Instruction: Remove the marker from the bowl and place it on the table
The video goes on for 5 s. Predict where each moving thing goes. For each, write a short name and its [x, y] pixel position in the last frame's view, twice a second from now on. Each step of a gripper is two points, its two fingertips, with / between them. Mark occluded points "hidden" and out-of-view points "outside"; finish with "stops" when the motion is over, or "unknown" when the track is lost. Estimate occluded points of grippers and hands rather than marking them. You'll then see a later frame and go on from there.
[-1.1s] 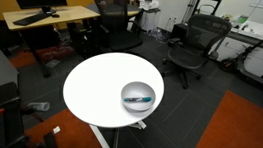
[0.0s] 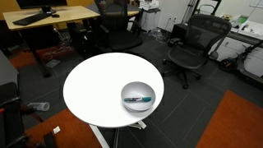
gripper: outside [38, 20]/[34, 8] [83, 44]/[76, 30] [110, 66]/[104, 51] [127, 80]/[121, 65] [134, 90]/[130, 74] [140, 94]/[135, 79] [144, 97]/[138, 83] [146, 99]/[141, 85] [145, 103]/[140, 89] [143, 106]/[139, 93]

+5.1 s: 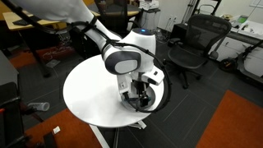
teal-capped marker: [138, 99] [138, 99] [139, 97] [139, 86] [124, 79] [104, 80] [93, 85] [93, 92] [95, 98] [97, 95] [97, 98]
gripper: [143, 106]/[139, 94] [141, 104]/[140, 100] [142, 101]/[141, 99] [144, 88]/[143, 85] [129, 82]/[128, 79] [104, 82]/[104, 79] [99, 87]/[99, 85] [97, 96]/[97, 93] [99, 100]/[99, 98] [102, 101]/[102, 93] [104, 91]/[104, 78]

